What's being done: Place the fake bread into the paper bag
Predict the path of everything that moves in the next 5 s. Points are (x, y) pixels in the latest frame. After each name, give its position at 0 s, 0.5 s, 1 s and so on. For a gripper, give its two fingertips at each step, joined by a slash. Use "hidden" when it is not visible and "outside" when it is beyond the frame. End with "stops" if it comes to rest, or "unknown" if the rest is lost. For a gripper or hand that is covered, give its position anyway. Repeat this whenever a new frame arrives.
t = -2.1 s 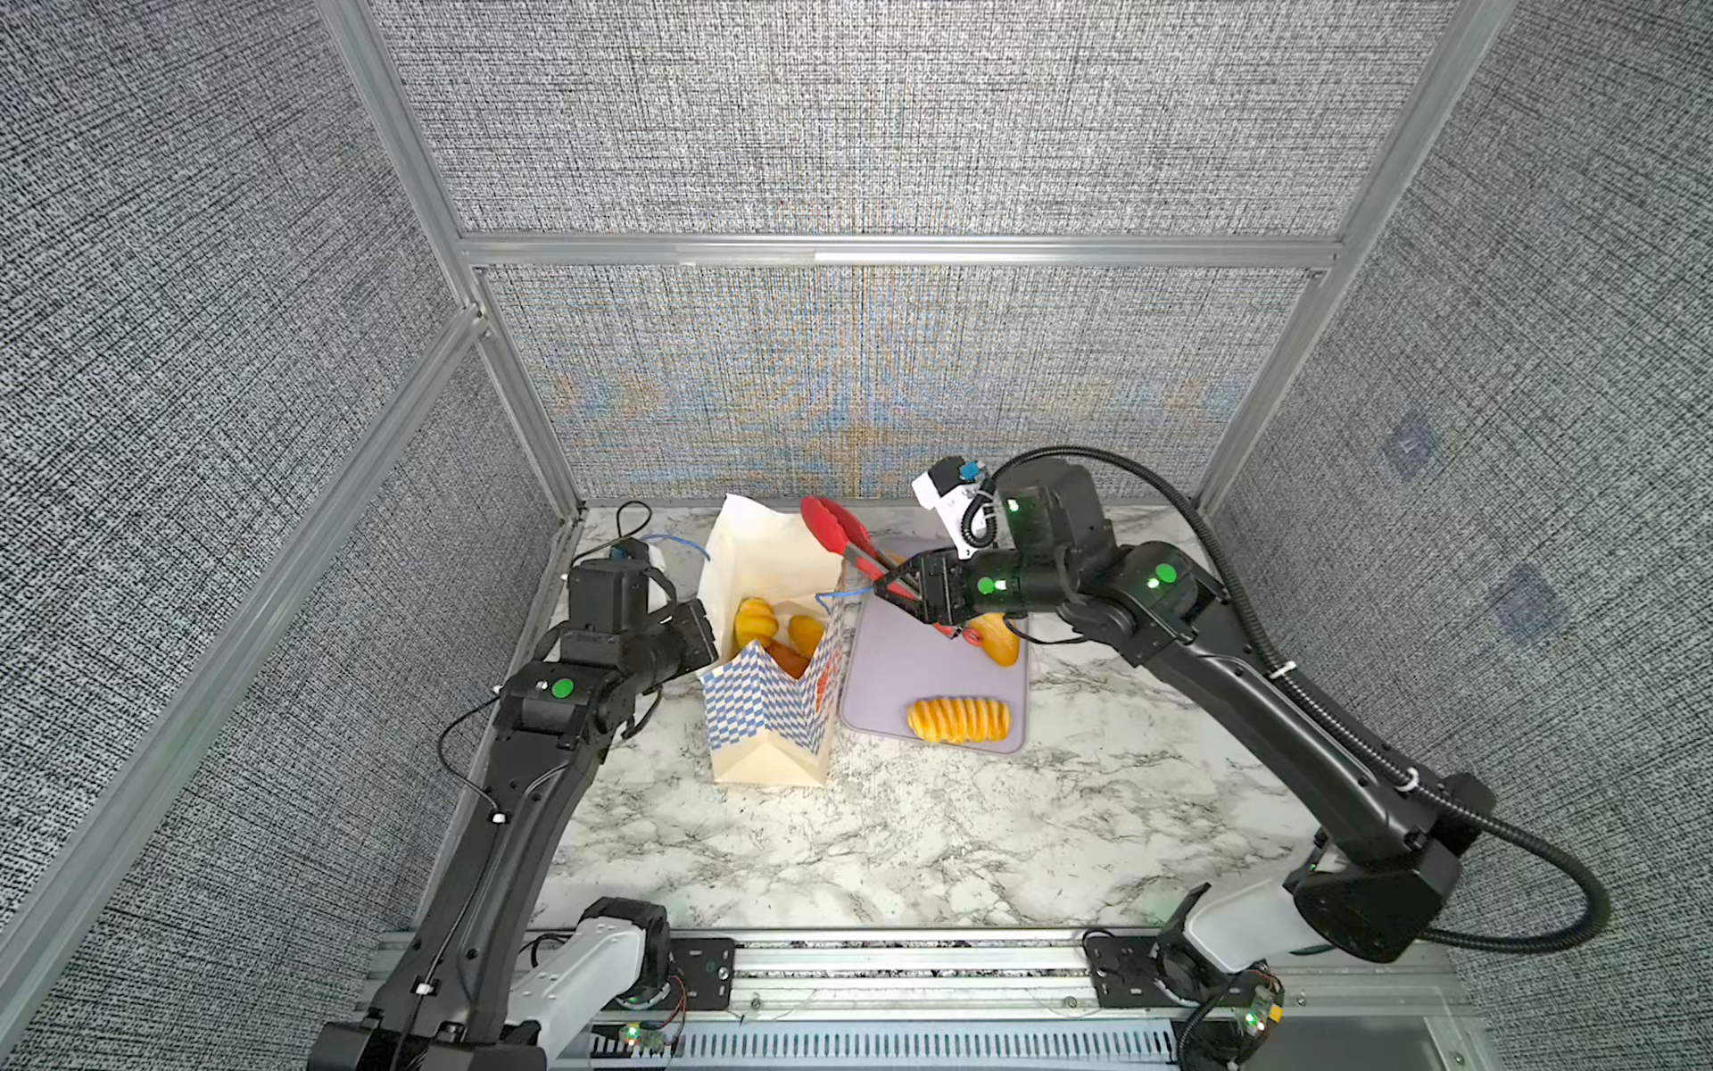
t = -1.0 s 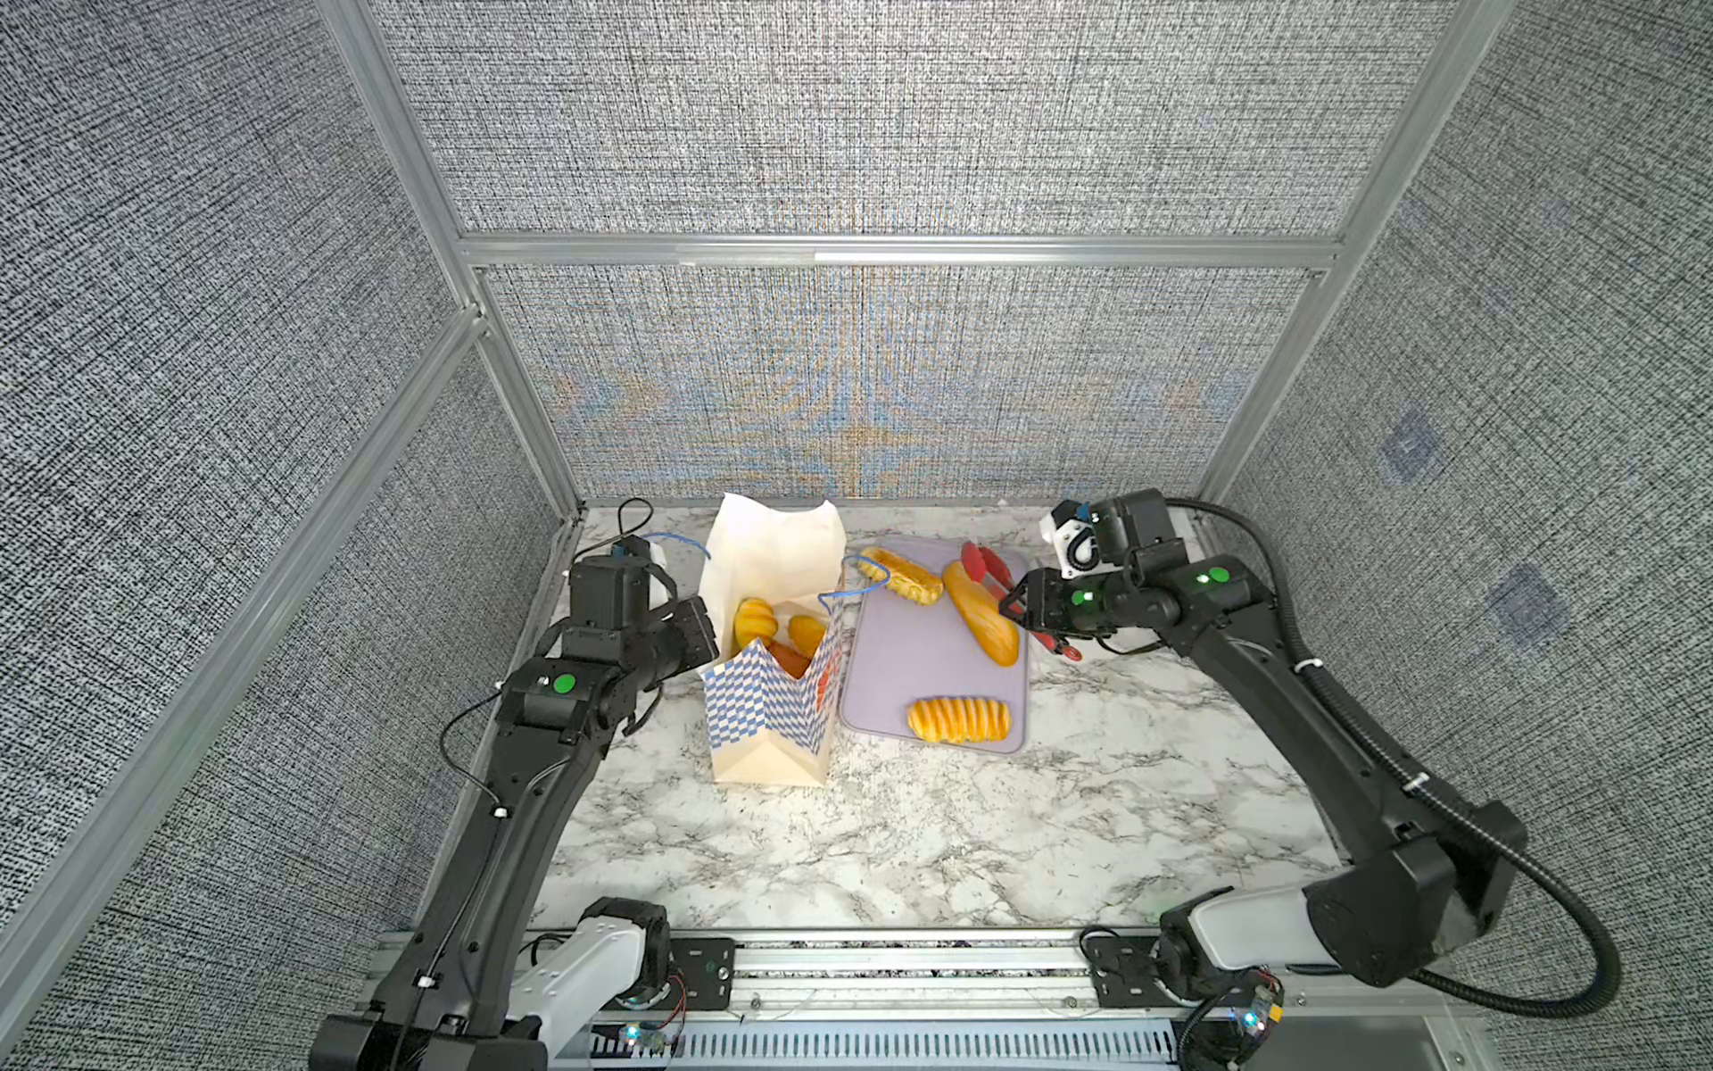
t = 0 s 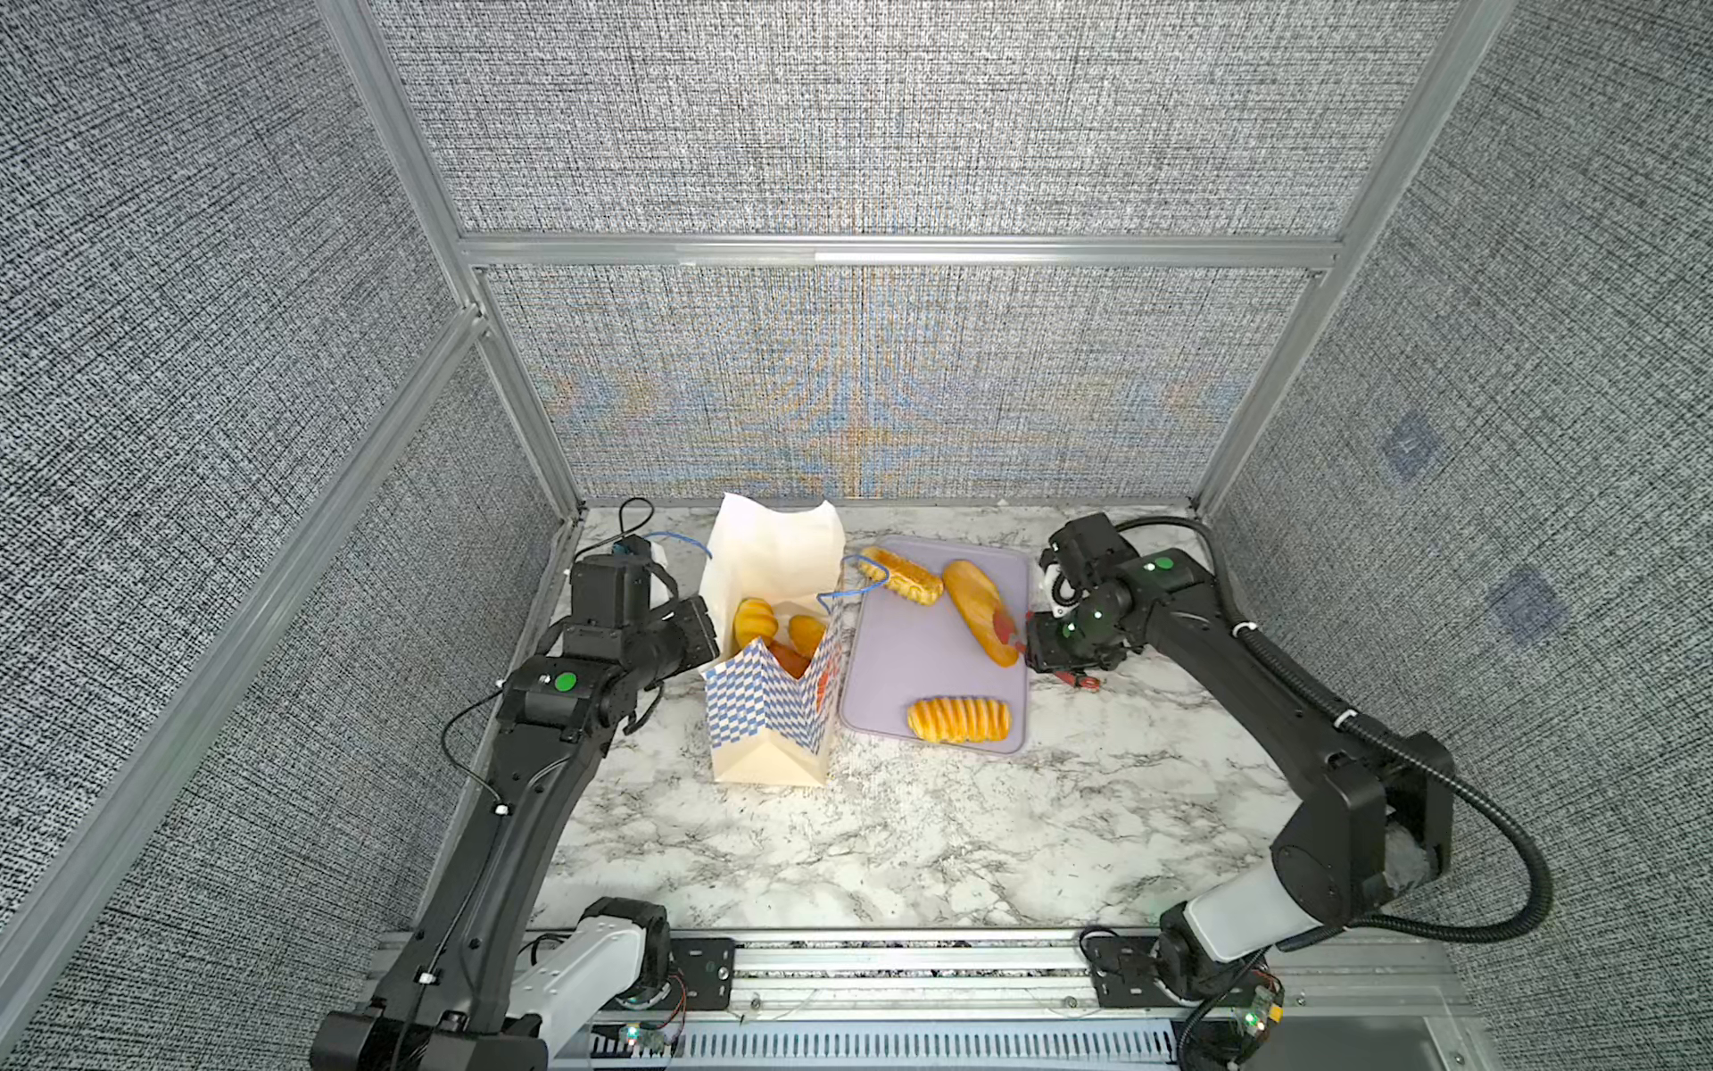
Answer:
smooth baguette bread: (982, 613) (981, 612) (979, 610) (977, 610) (975, 613) (974, 611) (972, 597) (960, 571) (951, 542) (930, 507) (891, 475)
red tongs: (1041, 651) (1034, 658) (1024, 659) (1014, 653) (1012, 653) (1016, 651) (1019, 644) (1020, 626) (1020, 608) (1005, 585) (973, 560)
robot's right gripper: (1028, 661)/(1064, 658) (1020, 670)/(1059, 666) (1012, 673)/(1051, 667) (1005, 667)/(1043, 661) (1012, 665)/(1038, 662) (1020, 663)/(1043, 660) (1024, 654)/(1046, 652) (1023, 638)/(1044, 635) (1020, 620)/(1041, 618) (1014, 594)/(1033, 594) (980, 575)/(998, 575)

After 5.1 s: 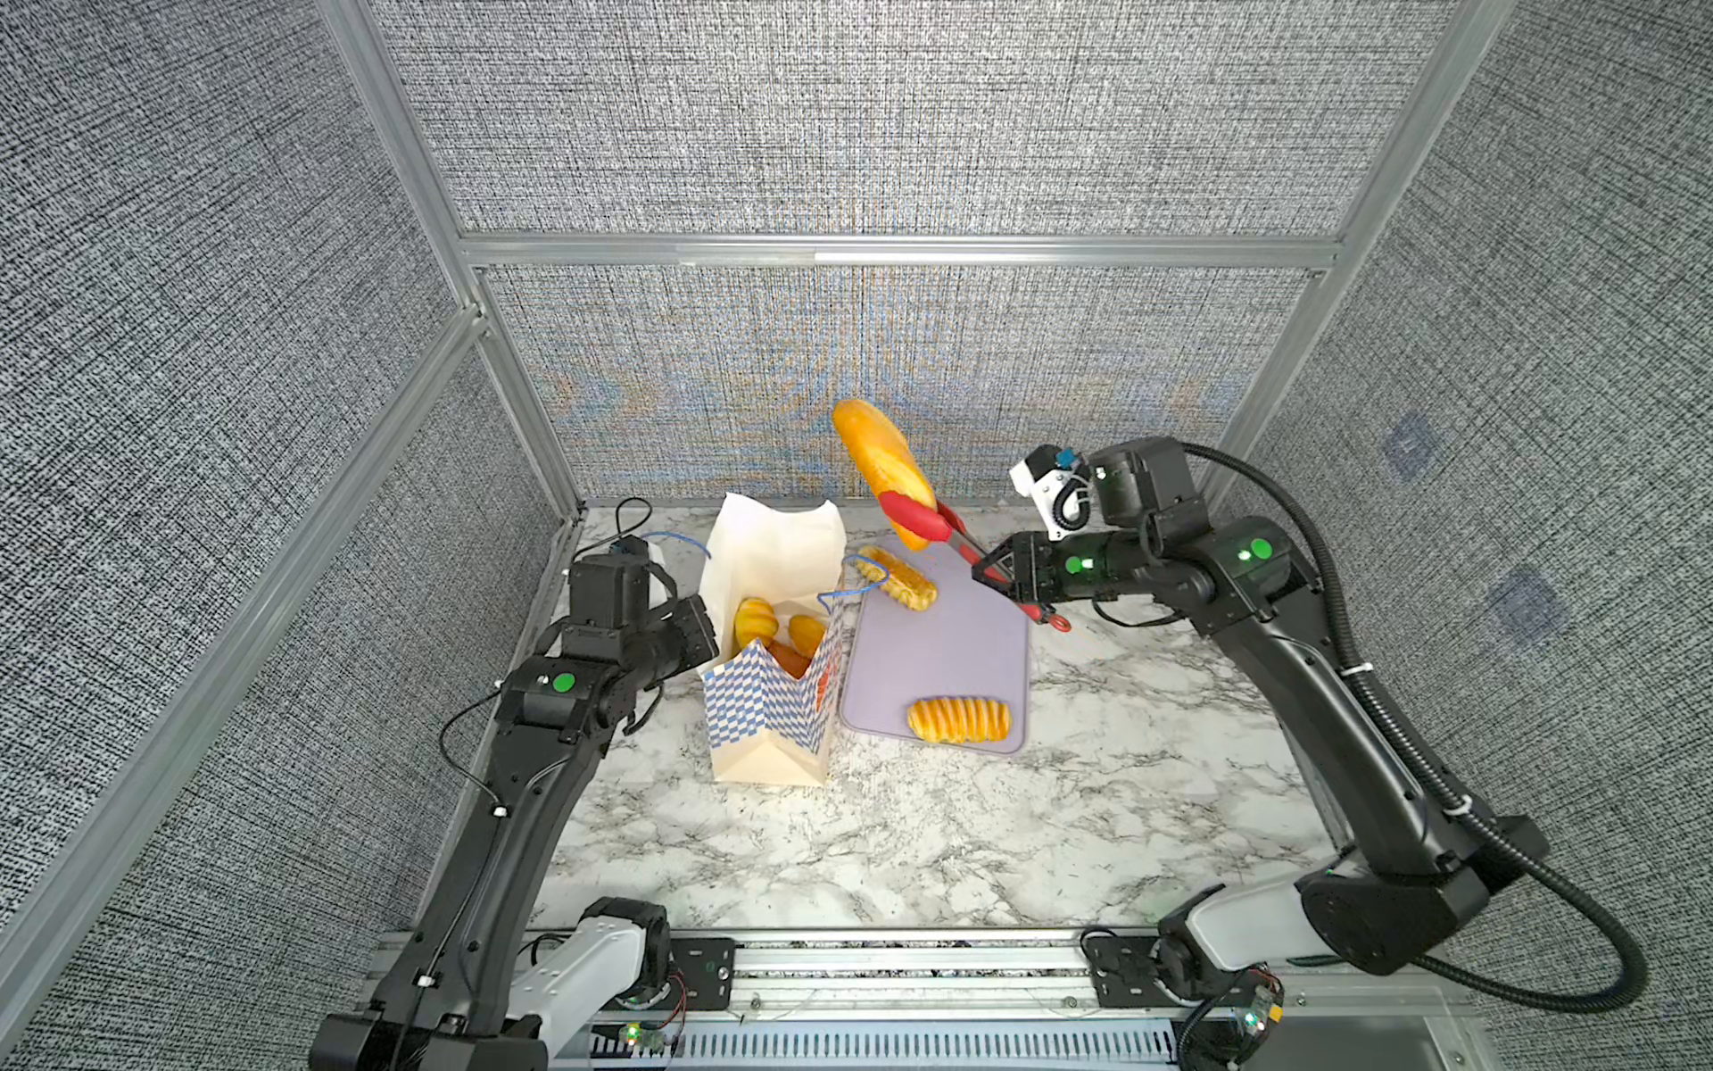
smooth baguette bread: (886, 471) (821, 470) (773, 491) (760, 518) (766, 537) (780, 549) (794, 561) (812, 584) (801, 604) (787, 624) (787, 624)
red tongs: (969, 557) (916, 558) (872, 575) (858, 599) (859, 615) (866, 619) (874, 624) (880, 615) (891, 590) (902, 565) (993, 561)
robot's right gripper: (975, 571)/(993, 571) (915, 564)/(933, 561) (877, 588)/(895, 583) (859, 610)/(879, 603) (870, 637)/(891, 630) (880, 644)/(902, 637) (873, 644)/(906, 633) (865, 636)/(904, 623) (856, 621)/(894, 607) (892, 585)/(928, 573) (989, 574)/(1026, 569)

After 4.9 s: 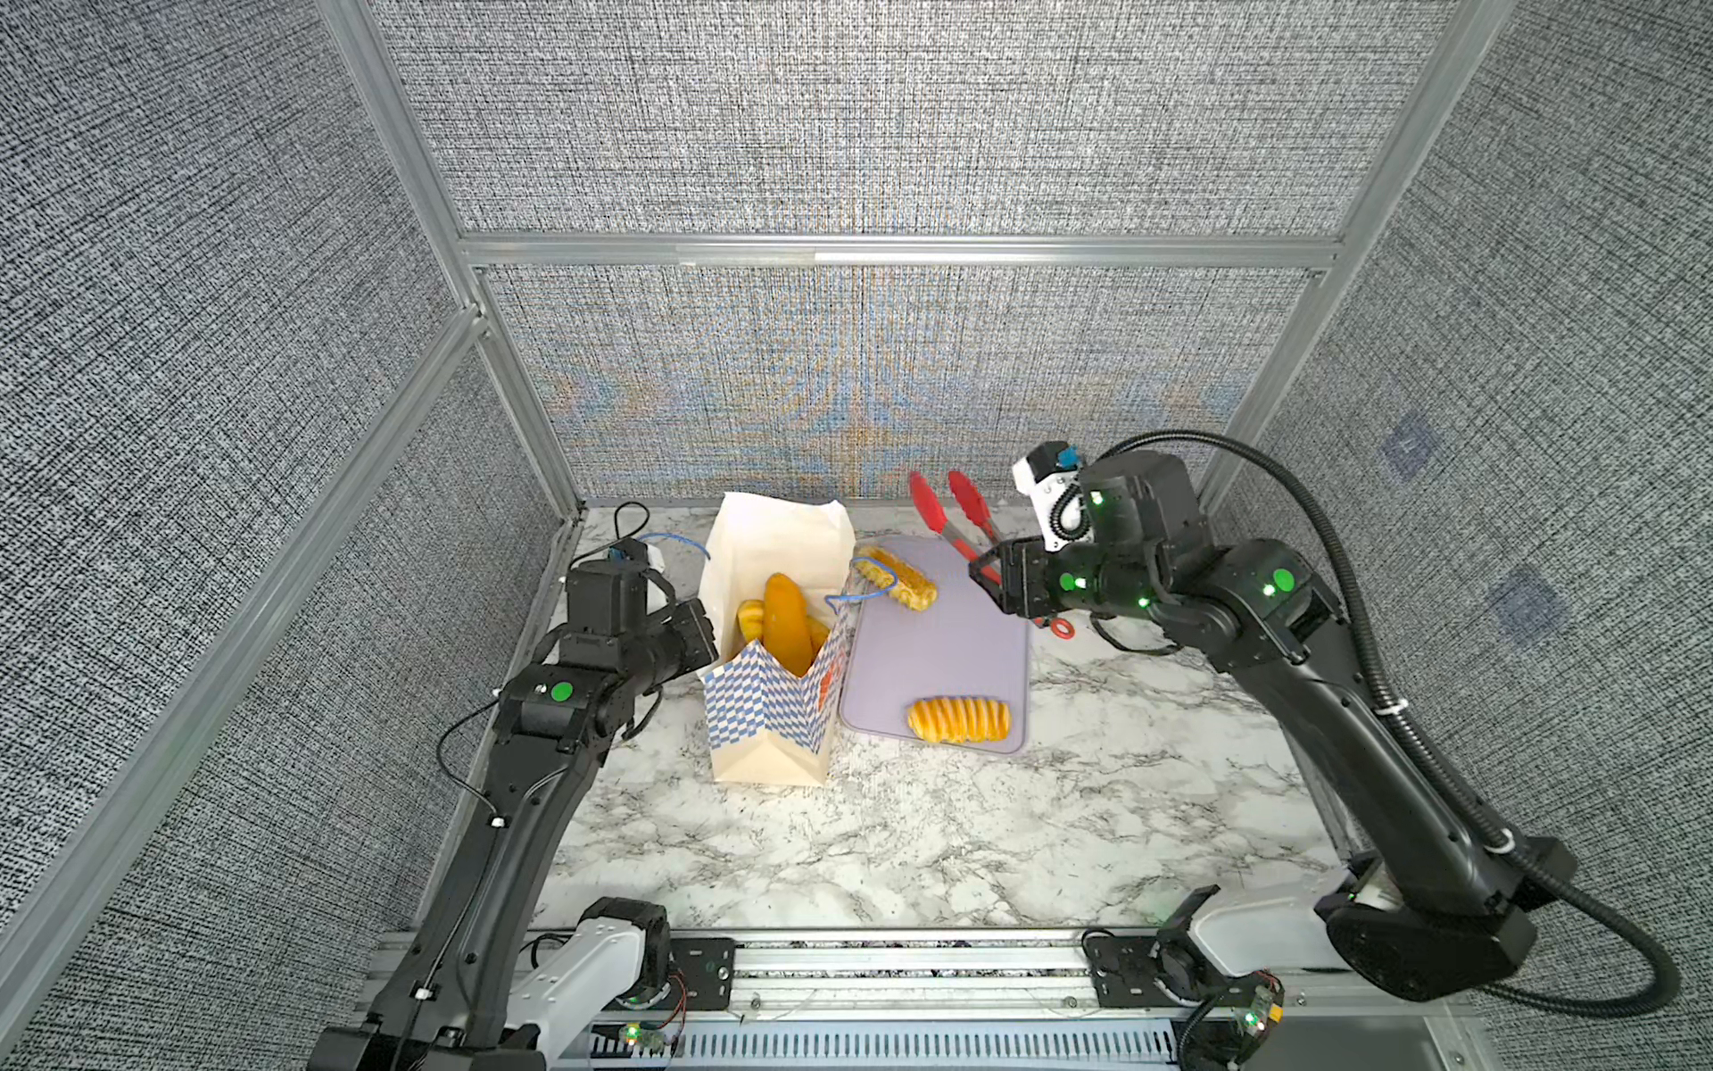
red tongs: (988, 552) (1014, 600) (997, 621) (985, 637) (974, 644) (962, 643) (951, 635) (945, 625) stops
robot's right gripper: (972, 568)/(1010, 562) (999, 613)/(1035, 609) (978, 635)/(1013, 629) (971, 652)/(1005, 645) (962, 661)/(996, 651) (954, 660)/(989, 648) (942, 649)/(978, 635) (938, 639)/(975, 624) (928, 629)/(963, 613) stops

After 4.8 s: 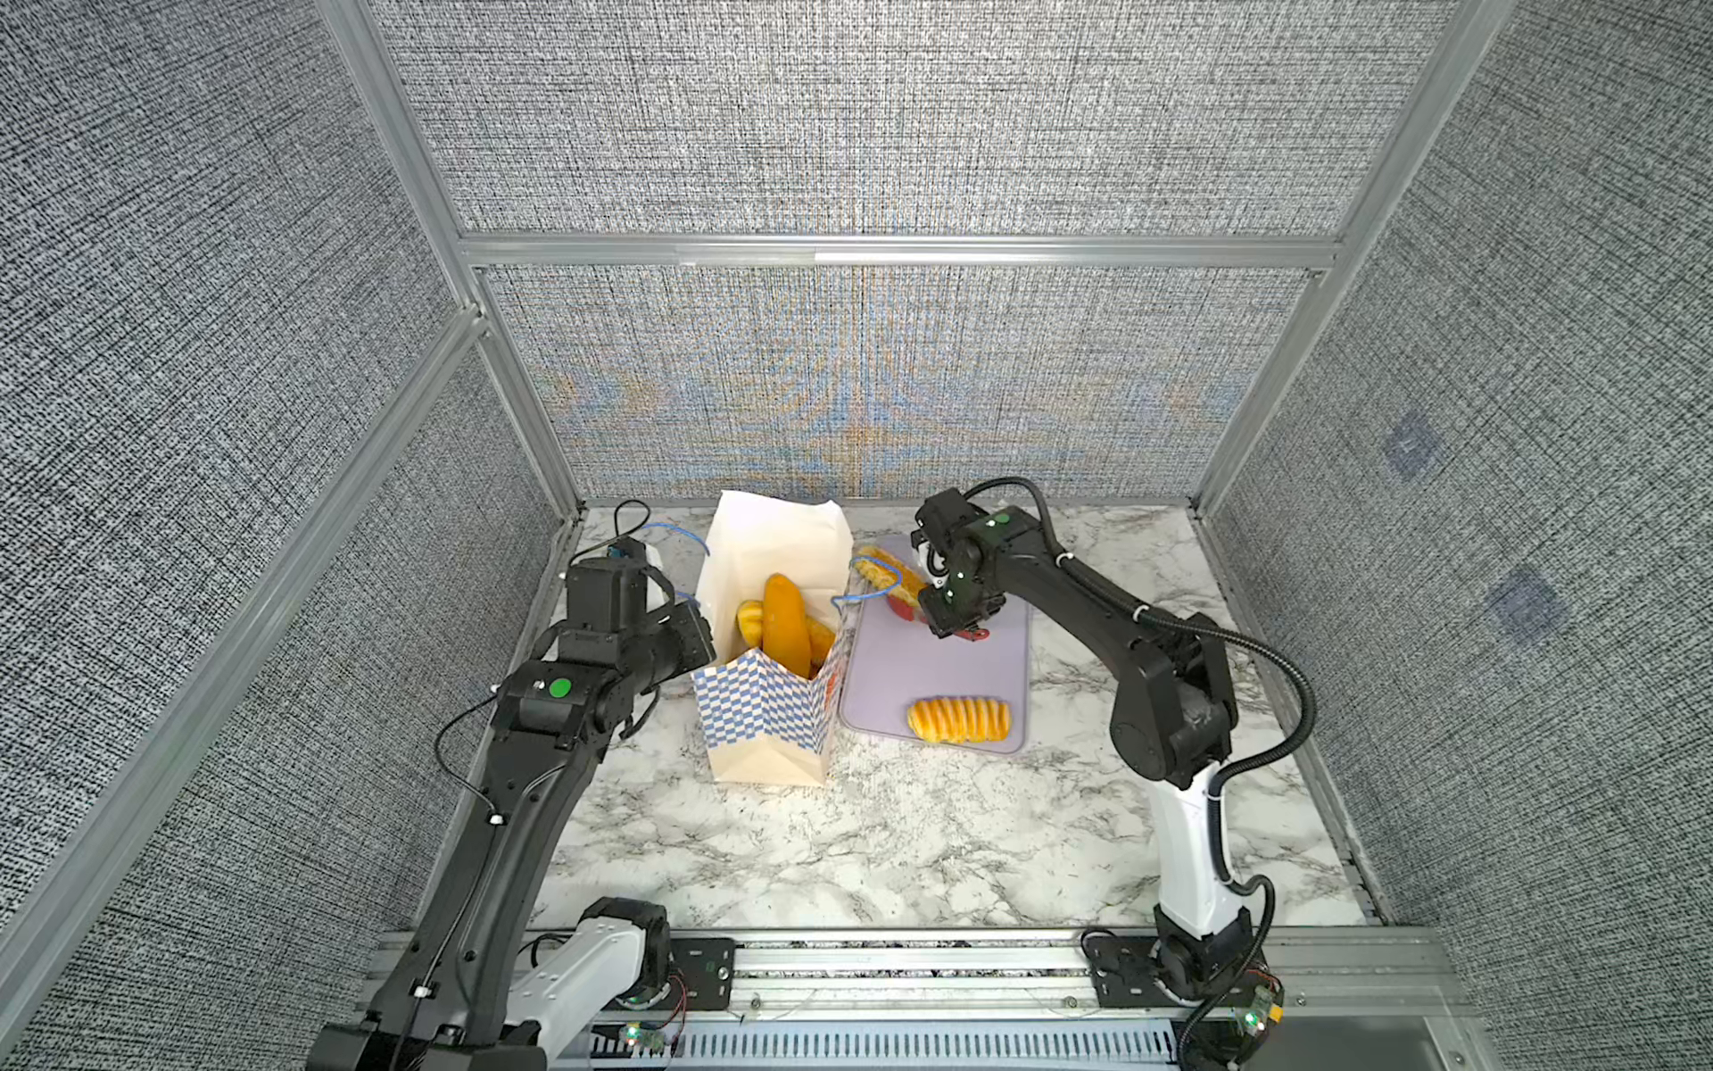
flat ridged pastry: (891, 576) (890, 581) (891, 583) (896, 582) (902, 581) (915, 575) (929, 556) (933, 529) (925, 497) (890, 475) (837, 470)
red tongs: (934, 616) (936, 618) (941, 619) (950, 621) (959, 623) (975, 624) (995, 618) (1005, 603) (1002, 582) (973, 566) (930, 561)
robot's right gripper: (934, 629)/(961, 616) (940, 628)/(961, 619) (945, 631)/(964, 623) (952, 633)/(970, 626) (962, 632)/(980, 625) (982, 637)/(1000, 631) (1002, 630)/(1022, 624) (1012, 615)/(1033, 610) (1008, 592)/(1028, 588) (984, 569)/(1003, 564) (934, 566)/(953, 559)

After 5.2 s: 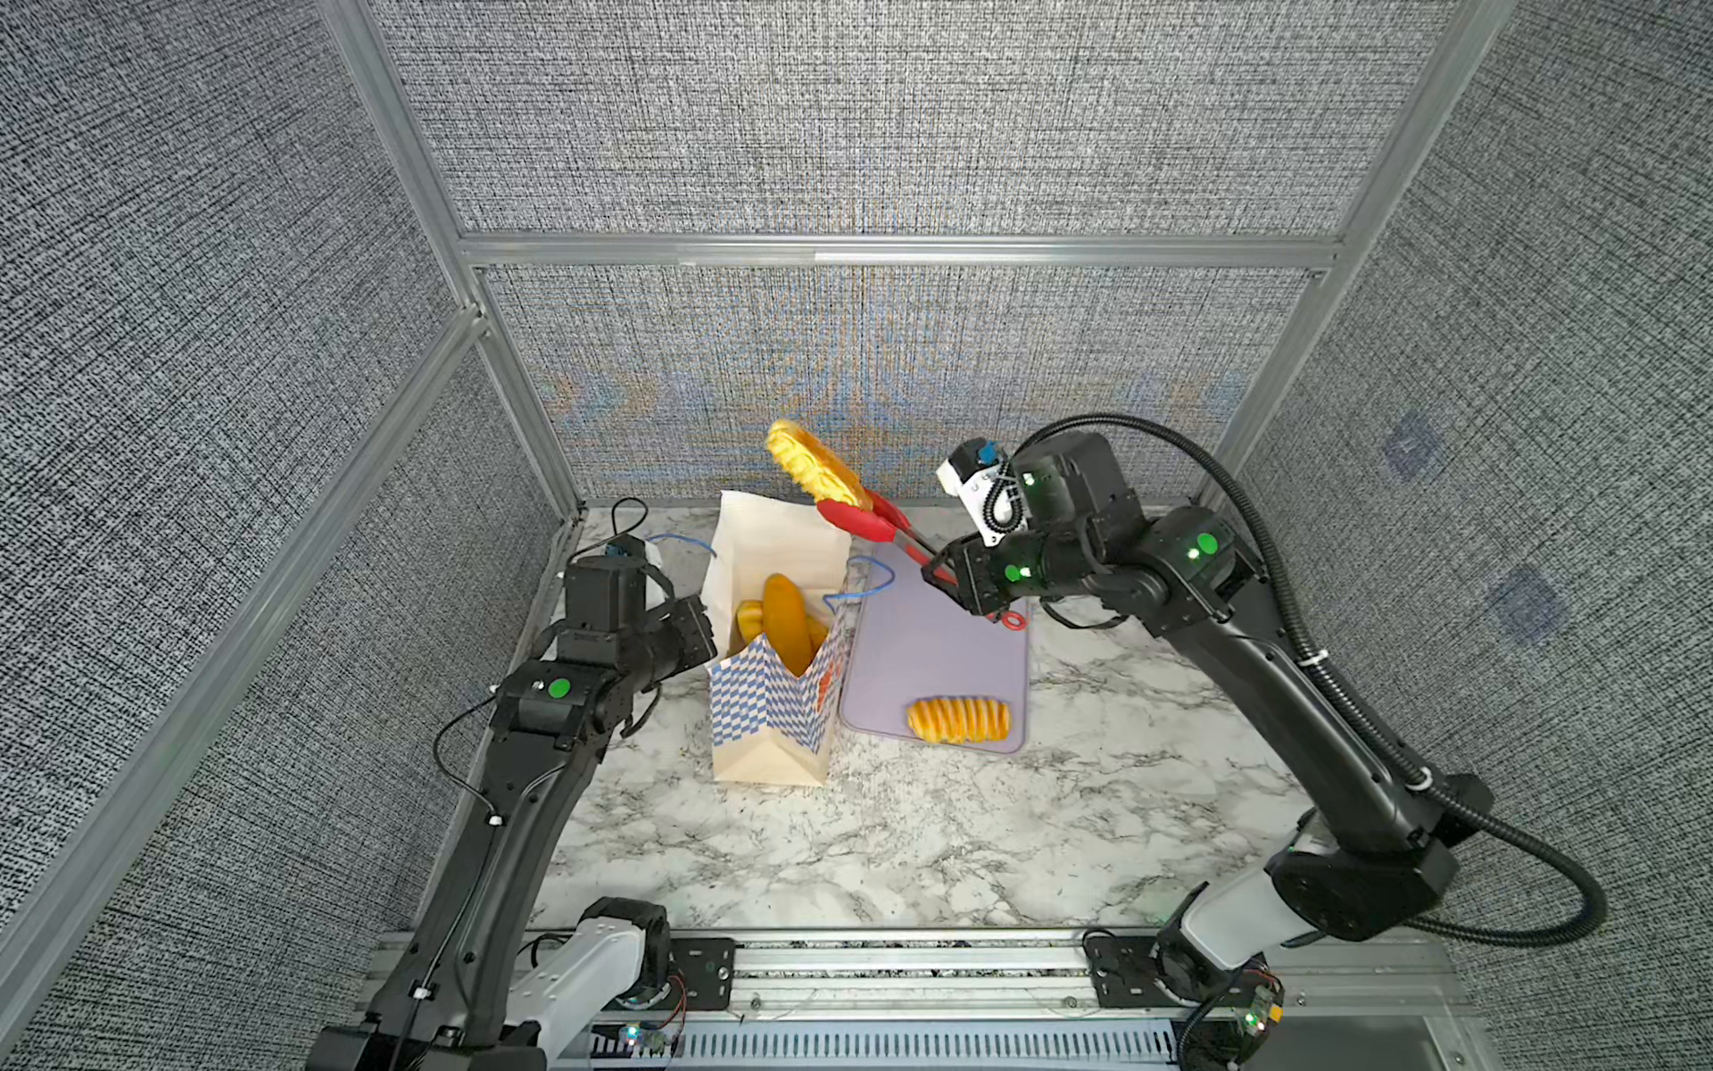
flat ridged pastry: (819, 469) (790, 488) (776, 506) (785, 526) (797, 555) (814, 613) hidden hidden hidden hidden hidden
red tongs: (915, 560) (891, 576) (875, 589) (878, 599) (884, 602) (889, 596) (897, 577) (948, 561) (1019, 579) (1034, 636) (1013, 681)
robot's right gripper: (925, 572)/(944, 564) (900, 585)/(919, 575) (886, 599)/(906, 588) (886, 616)/(908, 604) (882, 621)/(912, 604) (880, 619)/(913, 601) (882, 599)/(916, 581) (932, 575)/(969, 558) (1009, 595)/(1048, 585) (1018, 650)/(1055, 643) (992, 700)/(1026, 694)

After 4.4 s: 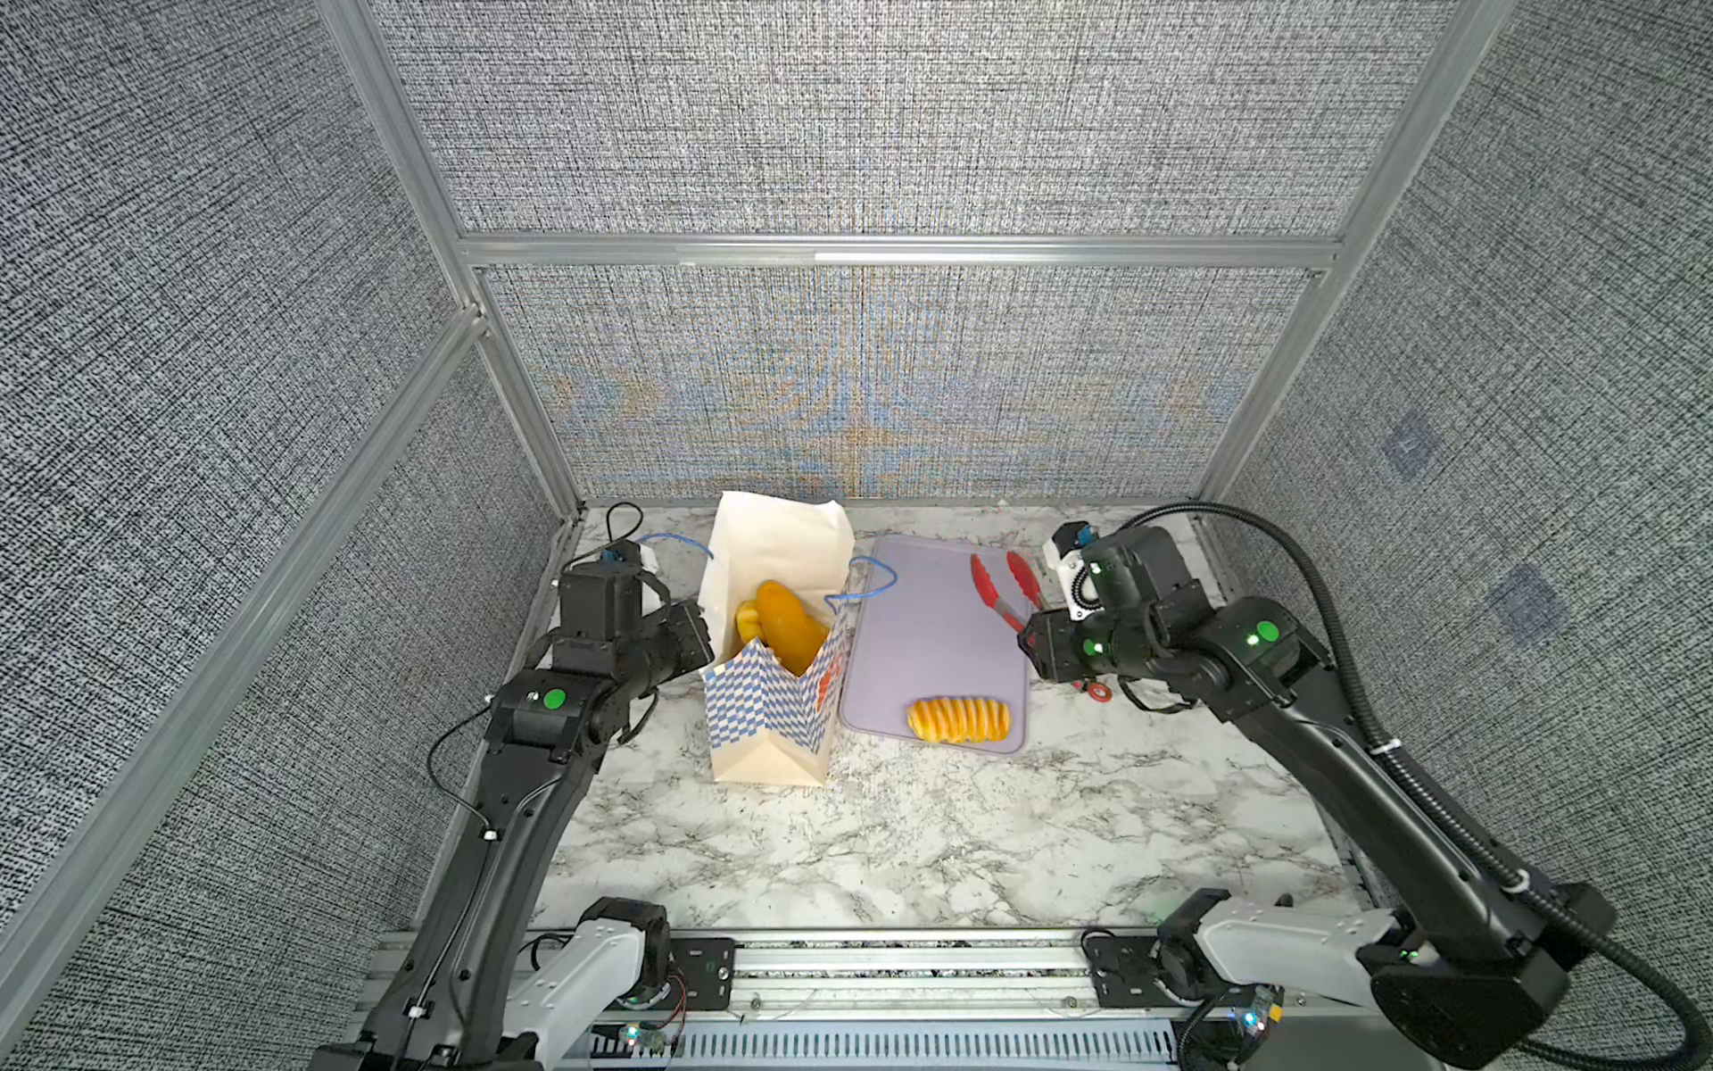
red tongs: (1038, 627) (1017, 672) (996, 718) (1015, 754) (1038, 777) (1037, 785) (1027, 770) (1020, 737) (1022, 724) (1035, 755) (1023, 735)
robot's right gripper: (1021, 639)/(1059, 632) (998, 689)/(1032, 684) (969, 739)/(1001, 730) (1000, 768)/(1034, 761) (1026, 795)/(1062, 790) (1018, 794)/(1053, 791) (1010, 784)/(1044, 781) (1003, 743)/(1036, 742) (1001, 723)/(1033, 723) (1024, 773)/(1052, 773) (1009, 748)/(1035, 748)

